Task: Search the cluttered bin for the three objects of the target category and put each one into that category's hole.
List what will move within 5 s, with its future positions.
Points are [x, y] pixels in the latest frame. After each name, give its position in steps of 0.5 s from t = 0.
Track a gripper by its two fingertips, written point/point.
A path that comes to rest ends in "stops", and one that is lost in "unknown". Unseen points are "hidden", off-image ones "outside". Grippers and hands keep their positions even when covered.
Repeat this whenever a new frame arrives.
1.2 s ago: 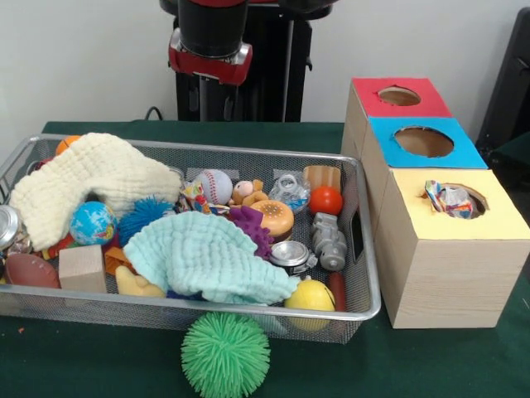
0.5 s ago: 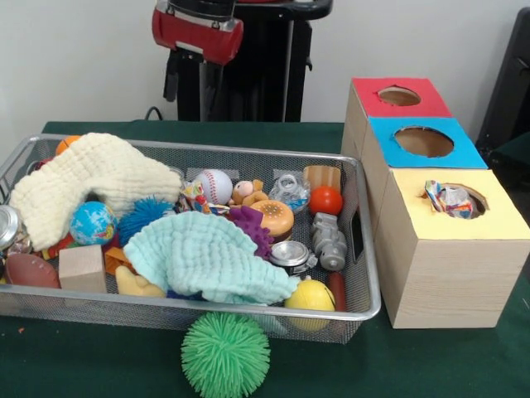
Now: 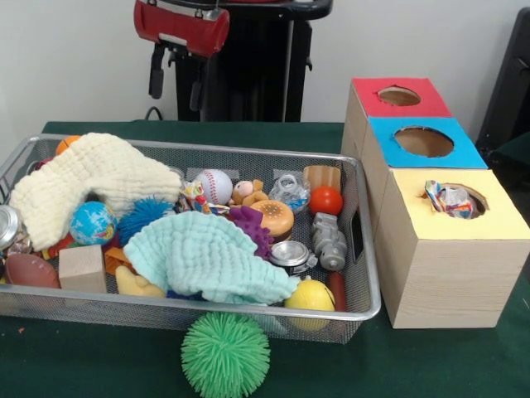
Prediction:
gripper: [184, 102]/[154, 93] [185, 111]/[154, 102] [192, 126]/[160, 117] [197, 146]/[164, 138] [192, 161]/[162, 152] [201, 177]/[171, 169] [202, 187]/[173, 179] [194, 194]/[166, 185] [208, 194]/[180, 186] [239, 184]/[211, 179] [206, 195]/[179, 187]

